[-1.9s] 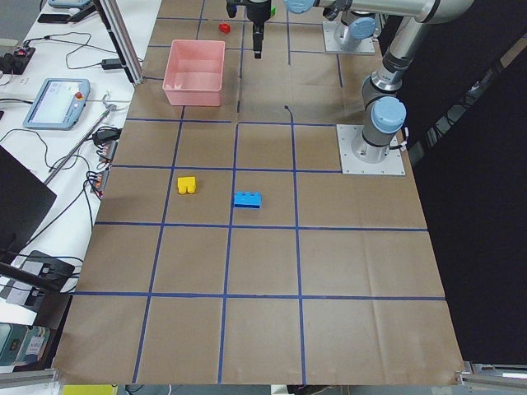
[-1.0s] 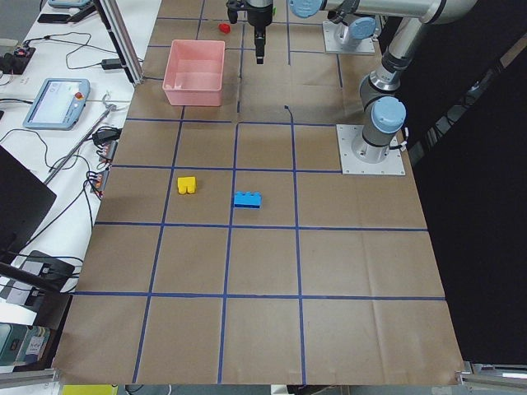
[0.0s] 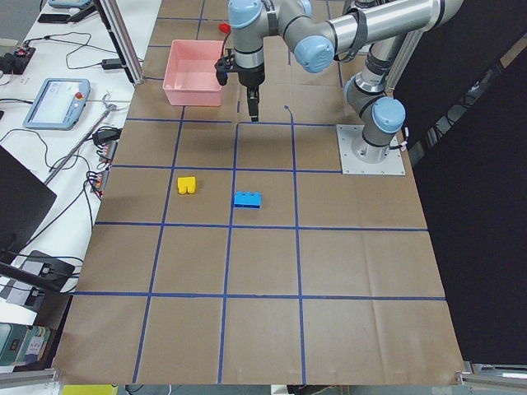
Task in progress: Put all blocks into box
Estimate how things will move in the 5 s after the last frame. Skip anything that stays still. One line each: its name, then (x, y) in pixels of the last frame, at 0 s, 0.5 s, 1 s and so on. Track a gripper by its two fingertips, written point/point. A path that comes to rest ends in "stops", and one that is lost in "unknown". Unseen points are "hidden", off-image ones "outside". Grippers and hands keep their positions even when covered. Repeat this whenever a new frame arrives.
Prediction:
blue block: (247, 199) (247, 199) (247, 199) (247, 199) (240, 186) (231, 171) (221, 153) (198, 92) (196, 91) (194, 90) (192, 88)
robot's left gripper: (255, 119)/(255, 100) (230, 155)/(237, 136) (229, 188)/(237, 168) (238, 205)/(245, 186) (242, 207)/(247, 191) (240, 201)/(244, 188) (216, 160)/(219, 147) (193, 98)/(195, 86) (188, 69)/(188, 59) (188, 72)/(189, 57) (180, 100)/(182, 85)
robot's right gripper: outside outside outside outside outside (262, 10)/(270, 2) (265, 13)/(273, 5) (267, 14)/(273, 8) (261, 8)/(267, 2) outside outside

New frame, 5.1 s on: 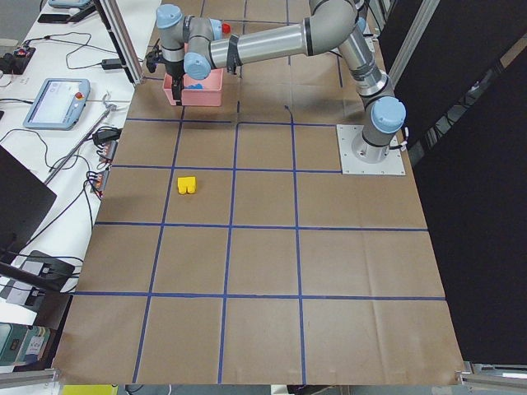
yellow block: (187, 185) (187, 185) (187, 185) (187, 185) (185, 175) (183, 162) (185, 122) (187, 74) (196, 74) (205, 75) (214, 75)
green block: hidden hidden (199, 40) (201, 56) (202, 58) (202, 58) hidden hidden hidden hidden (202, 58)
red block: (224, 28) (224, 28) (224, 28) (224, 28) (224, 28) (224, 28) hidden hidden hidden hidden (214, 14)
robot's left gripper: (180, 105)/(182, 90) (178, 151)/(180, 134) (179, 183)/(182, 164) (187, 194)/(190, 175) (189, 195)/(192, 177) (187, 177)/(189, 165) (185, 127)/(186, 115) (191, 84)/(192, 72) (199, 79)/(198, 64) (210, 69)/(211, 54) (230, 51)/(234, 36)
robot's right gripper: outside (201, 16)/(204, 8) (197, 48)/(201, 40) (196, 55)/(202, 44) (198, 35)/(204, 24) (201, 4)/outside (204, 6)/outside (215, 22)/(224, 12) (224, 34)/(233, 26) (224, 31)/(228, 28) (215, 20)/(219, 18)

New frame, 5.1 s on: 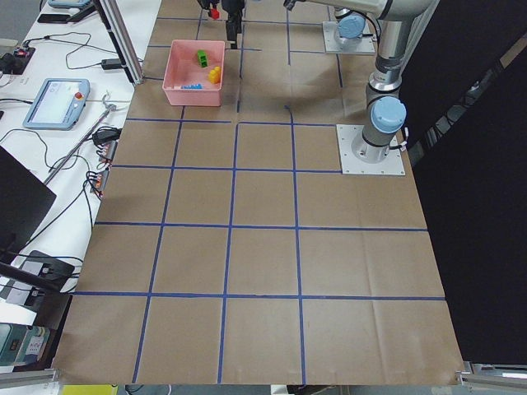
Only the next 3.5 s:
red block: (214, 14) (202, 14) (193, 35) (190, 52) (187, 57) (185, 63) stops
robot's left gripper: (234, 50)/(238, 36) (252, 50)/(254, 35) (256, 54)/(257, 38) (256, 53)/(257, 38) (256, 53)/(258, 37) (269, 48)/(270, 34) (269, 42)/(270, 28) (246, 56)/(249, 41)
robot's right gripper: (213, 18)/(217, 16) (197, 13)/(202, 10) (189, 36)/(194, 34) (187, 60)/(193, 57) (185, 50)/(195, 43) (192, 48)/(201, 40) (207, 24)/(213, 13) outside

